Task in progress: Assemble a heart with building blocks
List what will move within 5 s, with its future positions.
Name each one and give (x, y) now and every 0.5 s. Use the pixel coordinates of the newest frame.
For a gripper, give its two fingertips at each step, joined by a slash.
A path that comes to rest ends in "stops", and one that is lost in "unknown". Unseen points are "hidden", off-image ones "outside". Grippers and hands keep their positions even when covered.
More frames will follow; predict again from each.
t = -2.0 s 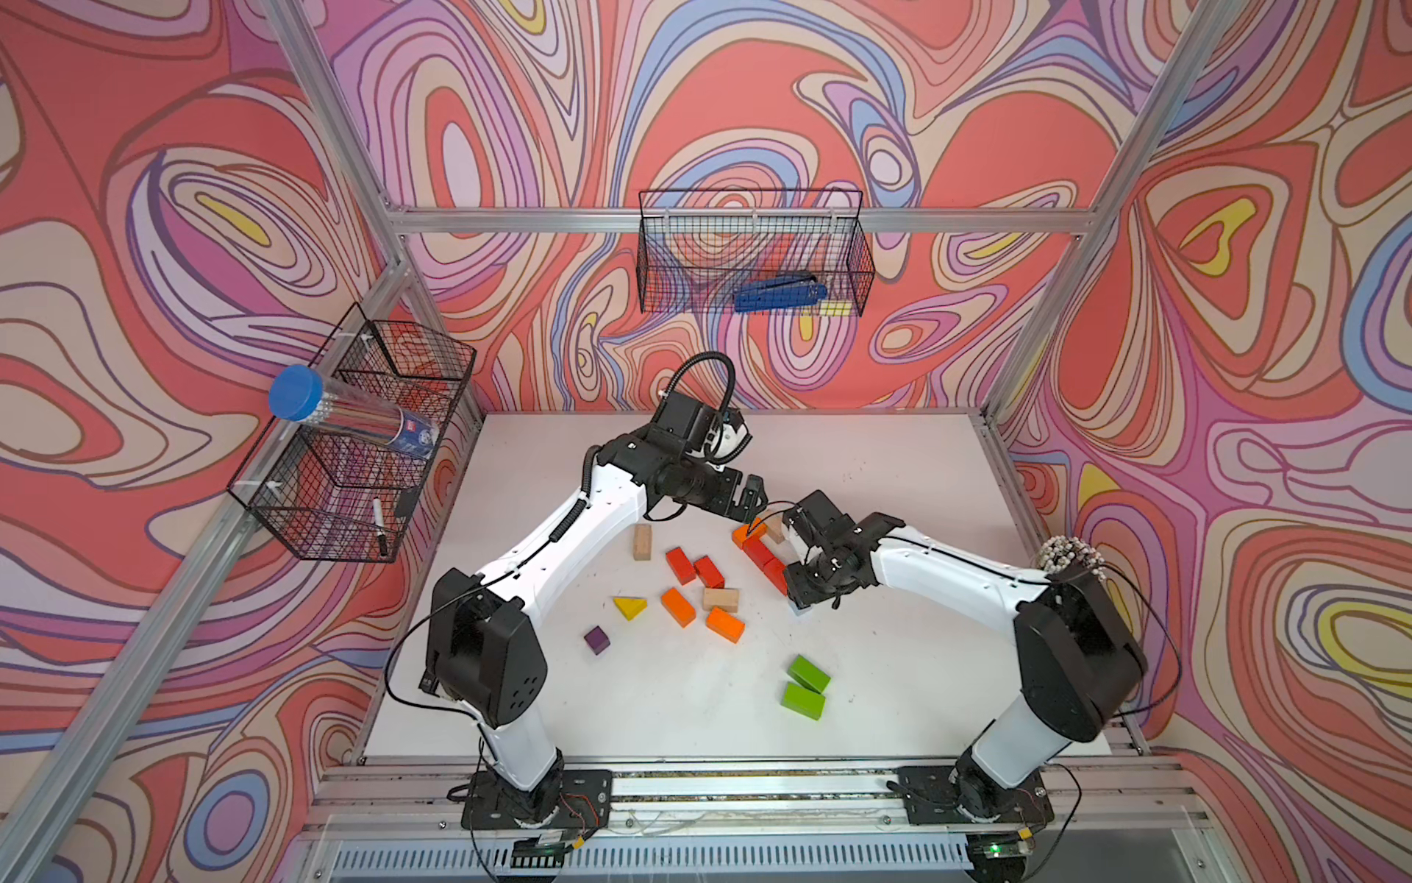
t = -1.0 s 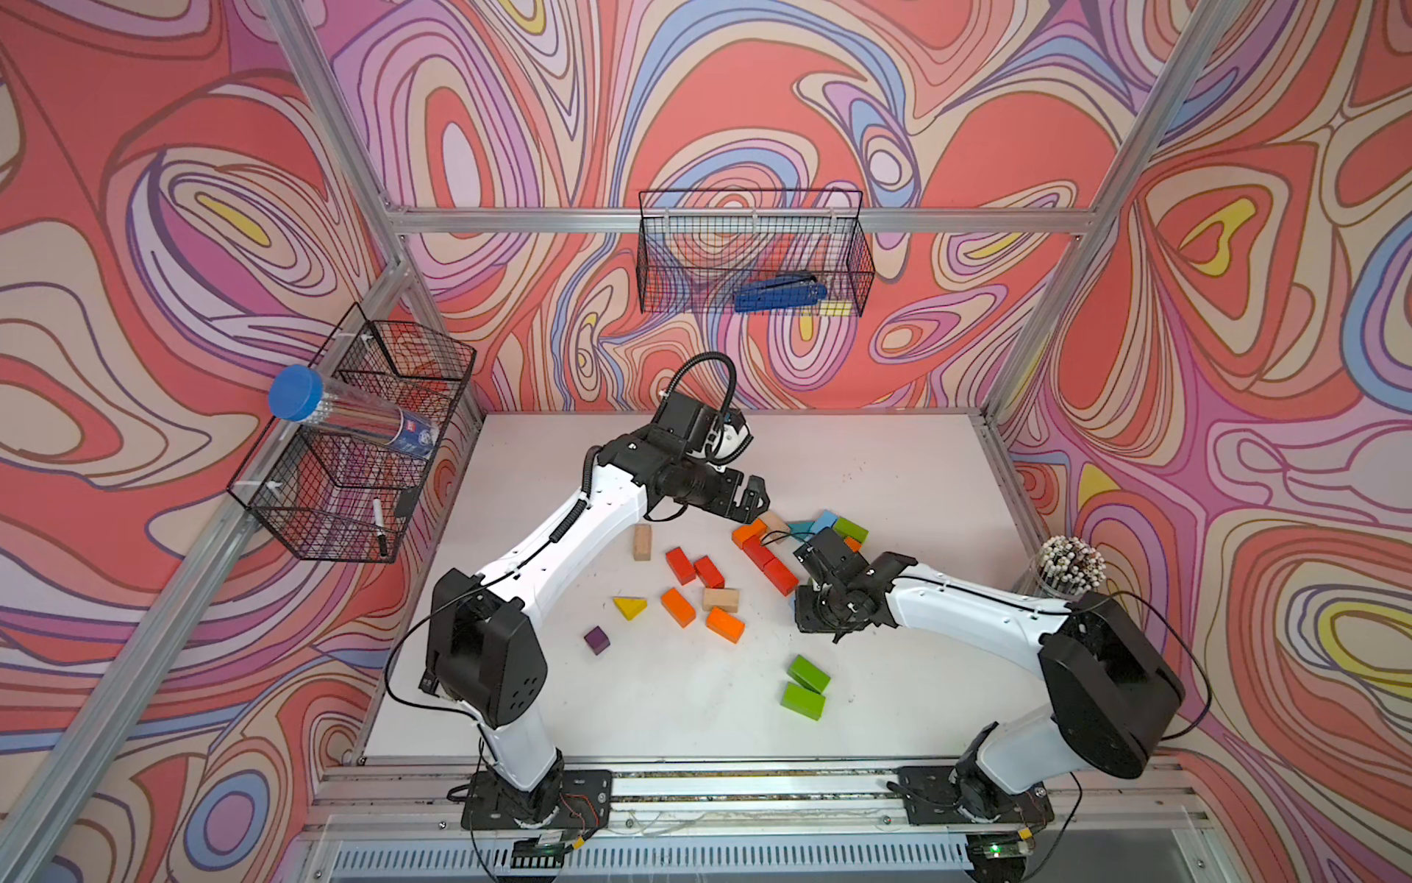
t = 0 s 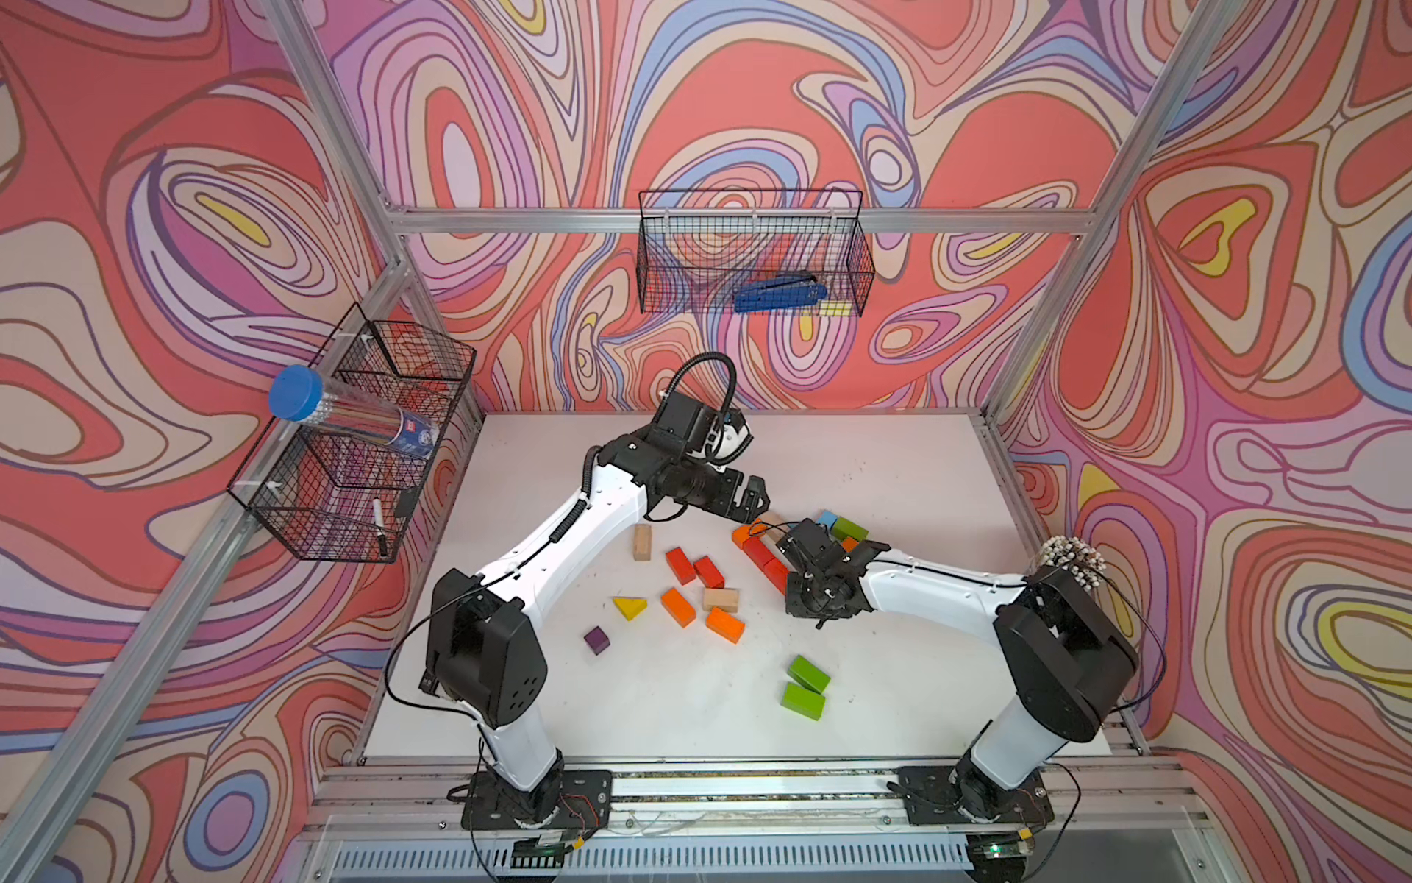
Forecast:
robot's left gripper: (720, 491)/(768, 506) (720, 492)/(768, 504) (721, 501)/(767, 505) (727, 519)/(772, 519) (735, 529)/(778, 528) (741, 532)/(784, 532) (741, 532)/(785, 532) (741, 532)/(784, 532) (735, 513)/(780, 514) (734, 506)/(778, 509) (733, 501)/(778, 505)
robot's right gripper: (796, 602)/(812, 604) (796, 598)/(813, 599) (789, 590)/(807, 592) (785, 596)/(813, 599) (789, 597)/(815, 601) (792, 595)/(819, 601) (798, 595)/(816, 599) (800, 595)/(822, 599) (812, 546)/(848, 551) (822, 508)/(859, 516) (823, 508)/(857, 519)

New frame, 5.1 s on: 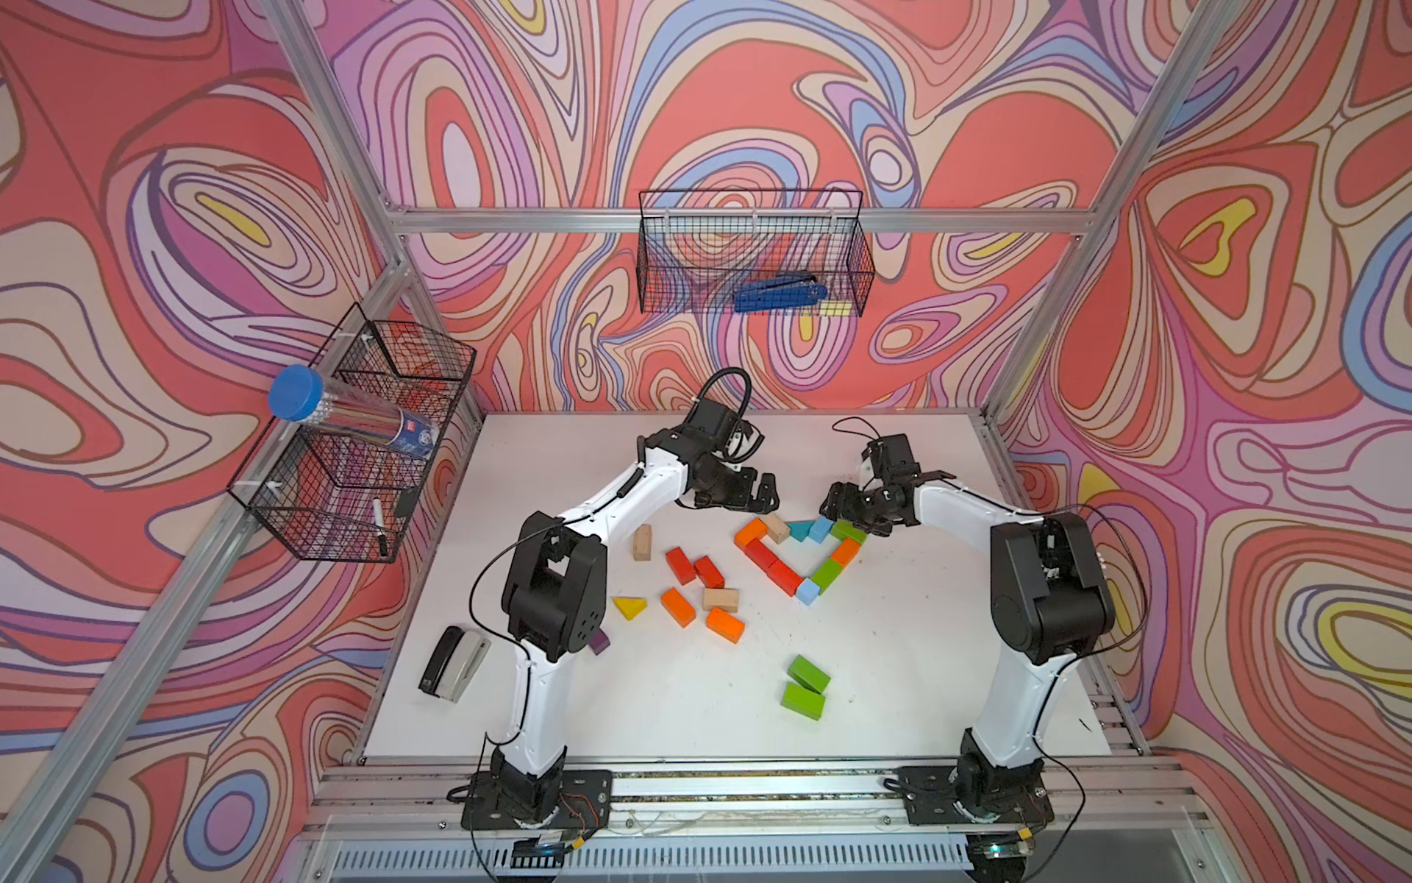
robot's left gripper: (733, 501)/(778, 505) (733, 501)/(778, 504) (729, 498)/(775, 502) (745, 557)/(776, 562) (780, 635)/(781, 635) (786, 631)/(787, 631) (792, 618)/(794, 618) stops
robot's right gripper: (821, 511)/(855, 522) (820, 518)/(854, 531) (838, 536)/(871, 548) (839, 550)/(872, 563) (836, 519)/(868, 532) stops

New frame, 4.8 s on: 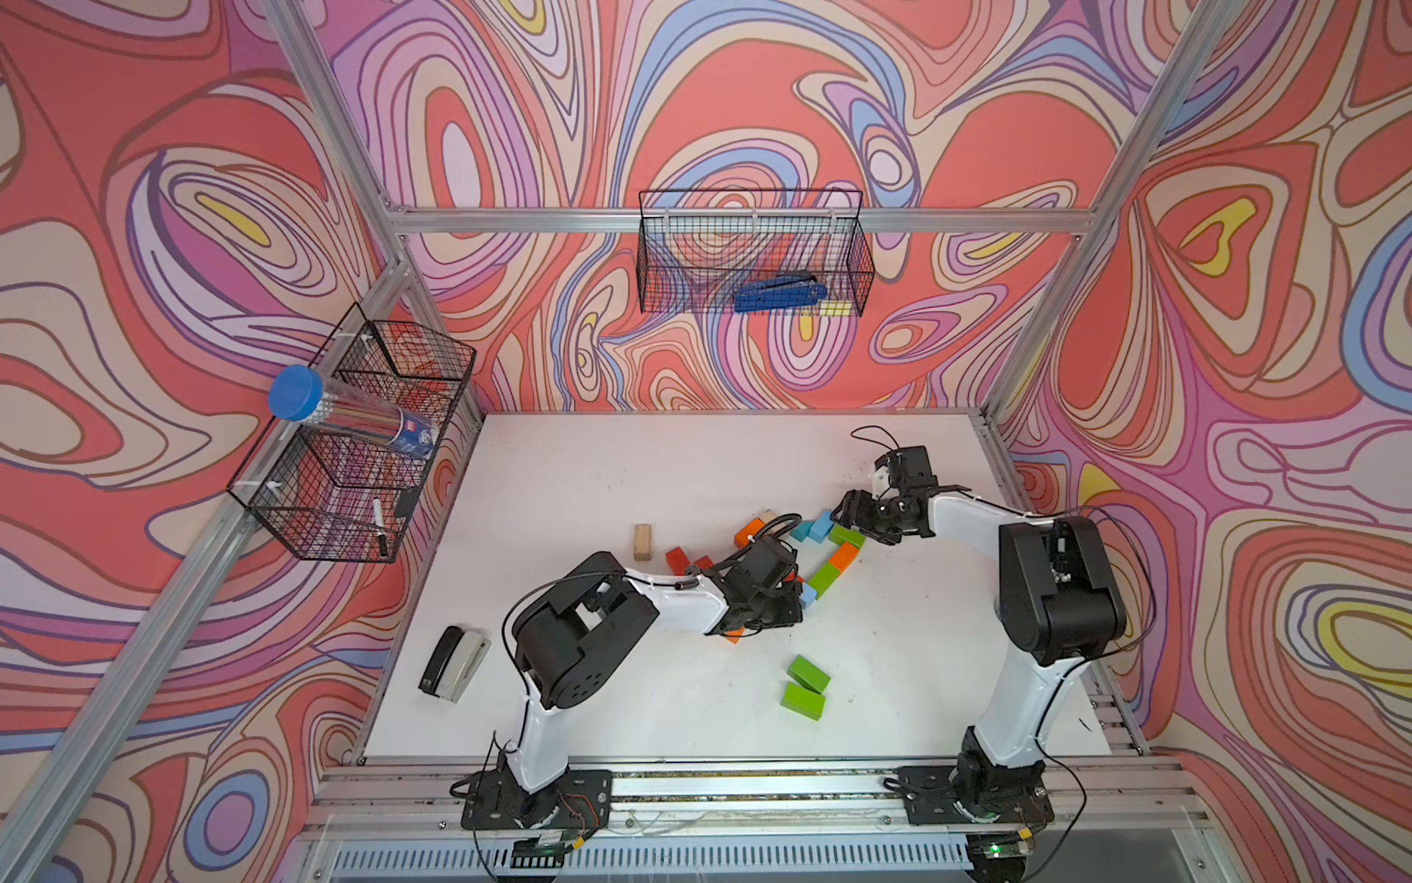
robot's left gripper: (800, 612)/(801, 611) (801, 611)/(802, 611) (801, 611)/(802, 611) (801, 611)/(802, 611) (801, 611)/(802, 611) (801, 611)/(802, 611) (801, 611)/(802, 611) (801, 611)/(802, 611) (801, 611)/(802, 611) (792, 614)/(793, 614) (757, 582)/(773, 583)

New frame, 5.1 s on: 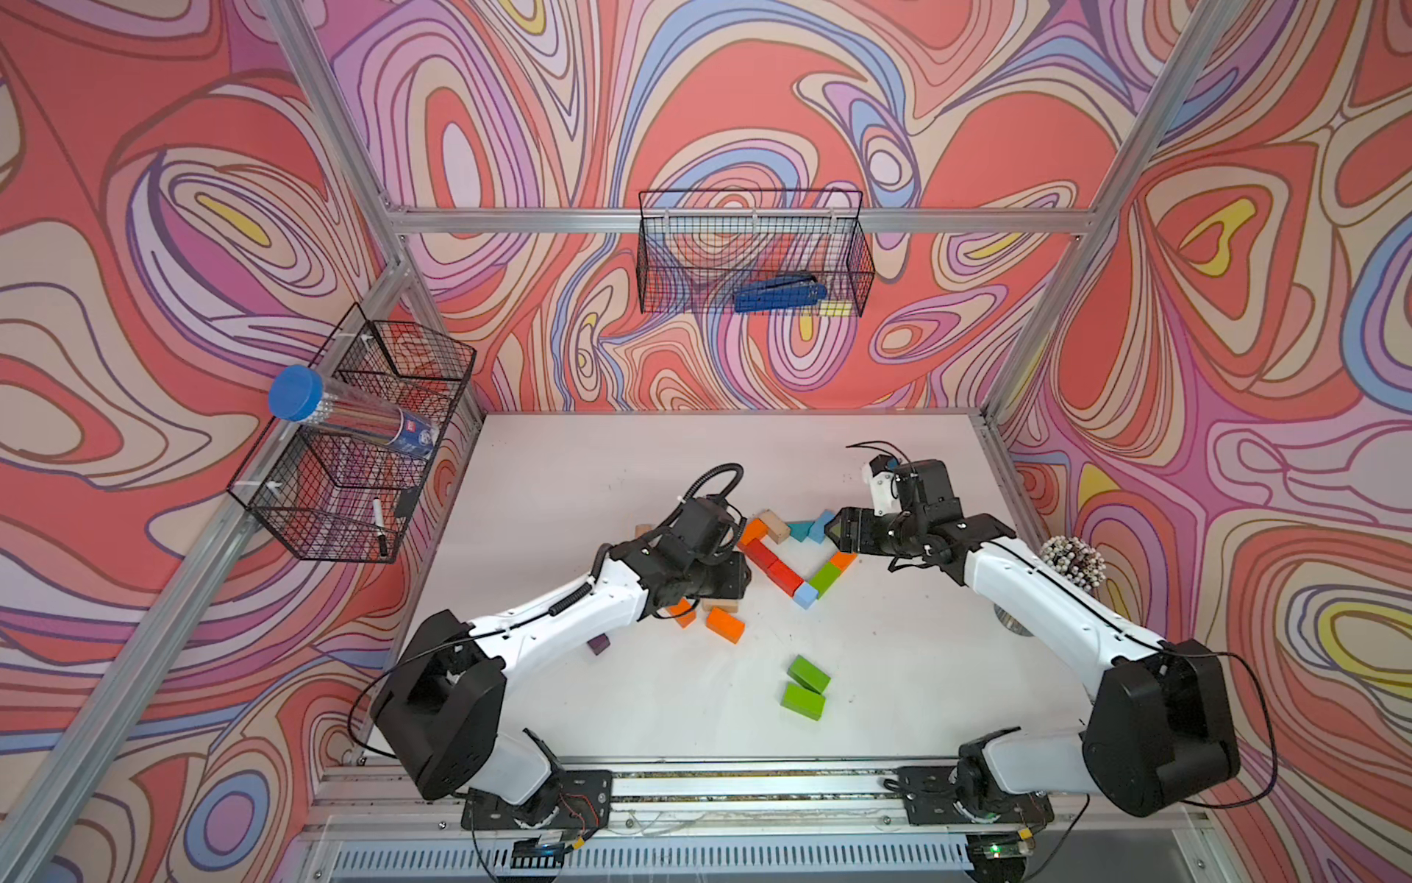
yellow triangular block: hidden (629, 605) (629, 605) (629, 605) (629, 605) (631, 607) (647, 605) (660, 601) stops
robot's left gripper: (732, 577)/(752, 577) (691, 589)/(724, 589) (644, 590)/(684, 585) (608, 609)/(652, 604) (612, 610)/(655, 605) (618, 606)/(650, 603) (631, 607)/(662, 600) (649, 601)/(679, 593) (648, 601)/(682, 591) (630, 568)/(666, 559) (631, 539)/(668, 535)
robot's right gripper: (825, 529)/(861, 532) (791, 569)/(824, 565) (767, 595)/(796, 587) (756, 605)/(784, 596) (756, 604)/(784, 595) (753, 600)/(782, 590) stops

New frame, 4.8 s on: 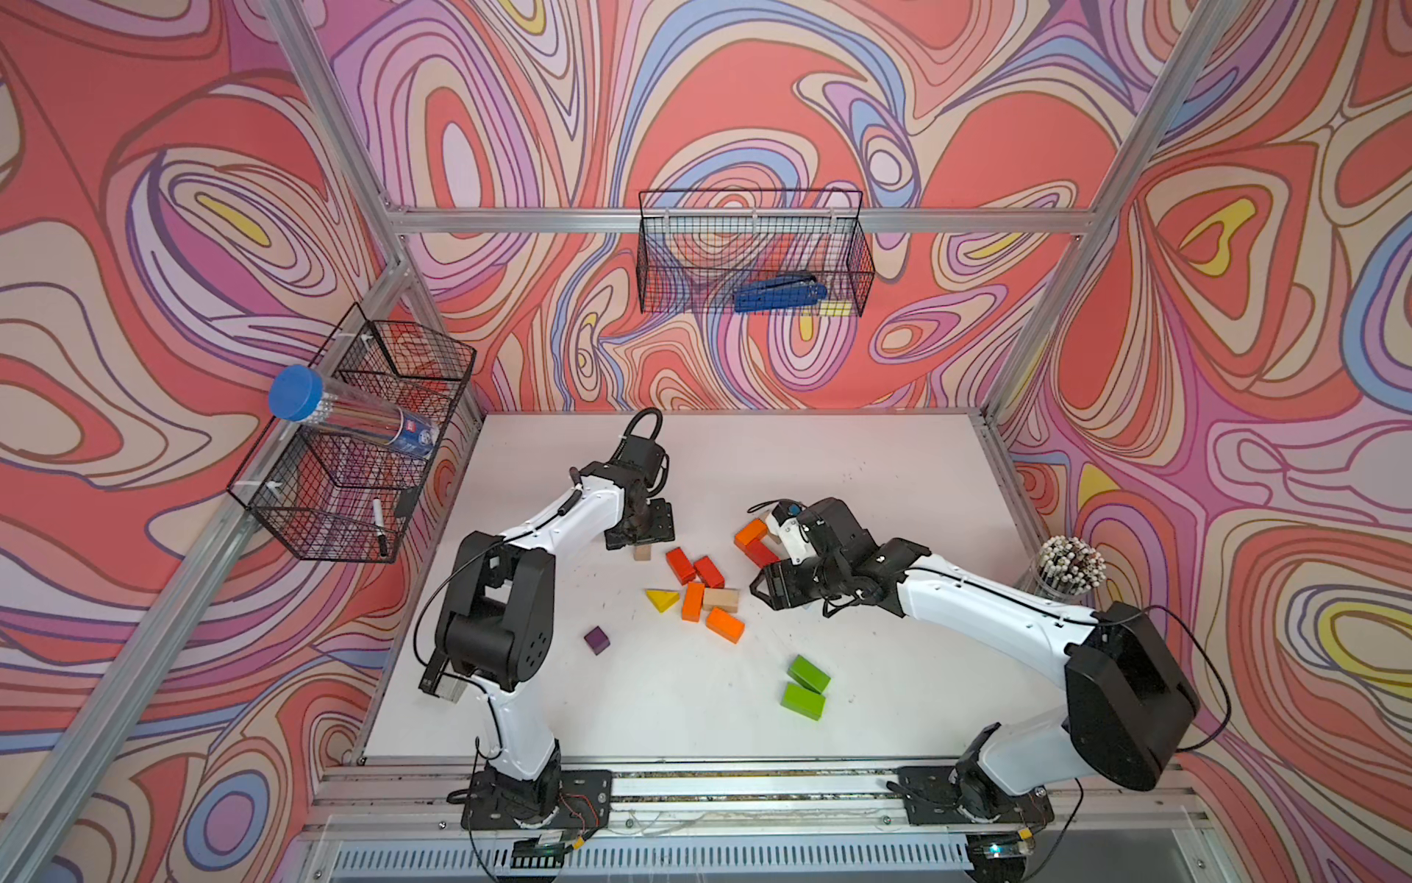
natural wood block: (642, 541) (642, 541) (630, 557) (613, 597) (615, 603) (623, 601) (632, 599) stops
robot's left gripper: (628, 540)/(666, 534) (625, 540)/(656, 536) (629, 540)/(643, 537) (601, 596)/(615, 589) (607, 597)/(620, 586) (617, 601)/(629, 591) (622, 597)/(634, 586) (625, 594)/(637, 583) (625, 593)/(638, 581) (625, 594)/(641, 578) (606, 567)/(630, 546)
robot's right gripper: (752, 589)/(780, 581) (752, 592)/(783, 583) (753, 593)/(783, 584) (750, 593)/(780, 584) (750, 597)/(780, 588) (749, 596)/(778, 587) (749, 598)/(779, 589) (750, 600)/(780, 591) (750, 600)/(780, 591) (749, 601)/(778, 591) (708, 590)/(732, 582)

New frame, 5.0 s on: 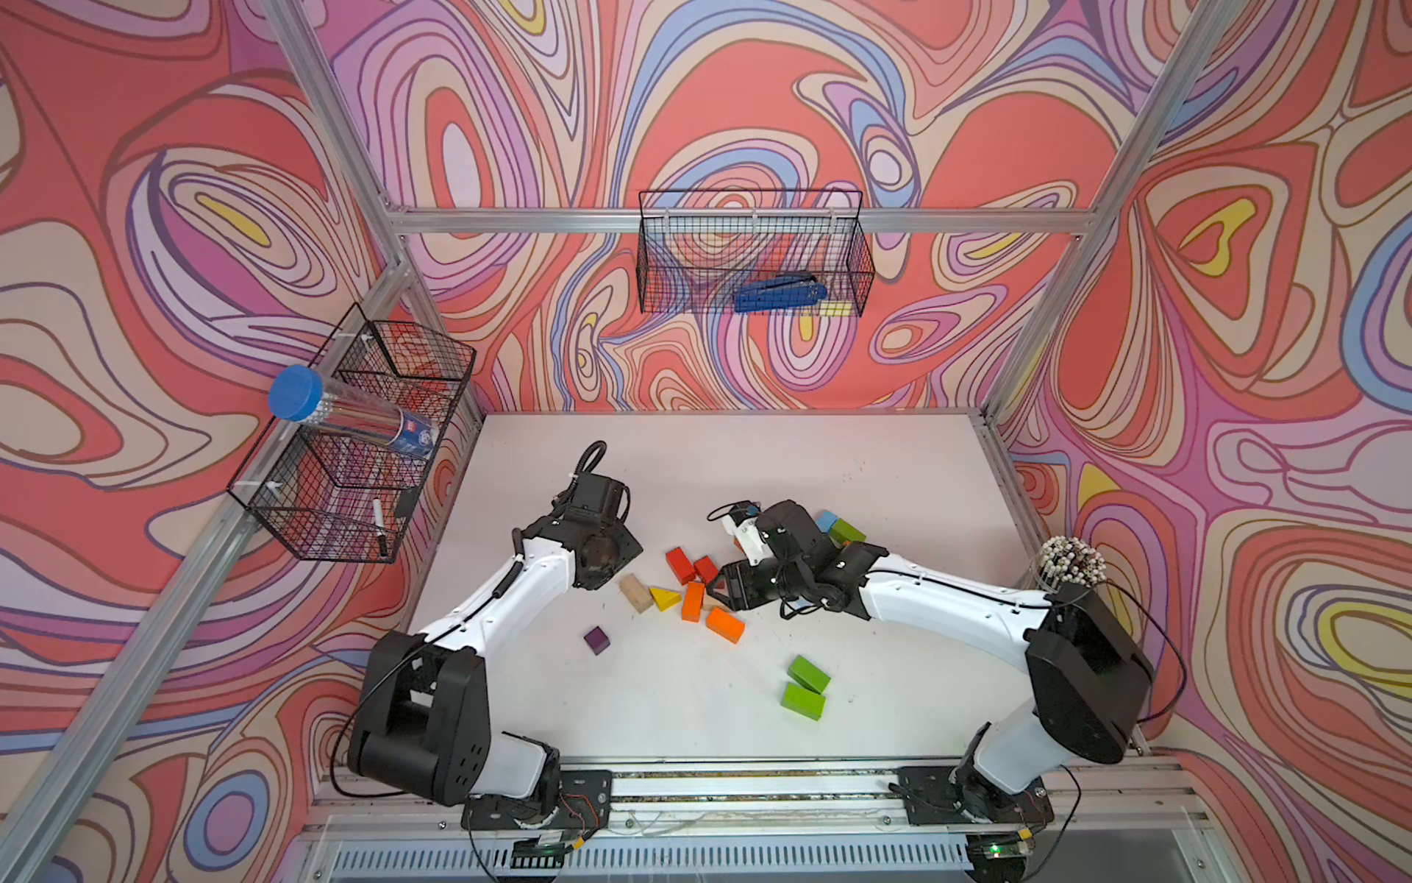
orange rectangular block: (693, 600) (693, 600) (693, 600) (693, 600) (693, 600) (693, 600) (693, 600) (693, 600) (693, 611) (687, 625) (680, 636)
robot's left gripper: (606, 567)/(630, 546) (606, 601)/(614, 595) (624, 623)/(627, 621) (630, 615)/(631, 614) stops
robot's right gripper: (708, 590)/(732, 582) (671, 580)/(680, 578) (664, 581)/(669, 580) (659, 584)/(664, 583) (656, 587)/(660, 586) (655, 574)/(670, 570) (655, 558)/(683, 543) (672, 566)/(687, 557) (688, 579)/(701, 570) (703, 612)/(714, 601) (693, 625)/(704, 614)

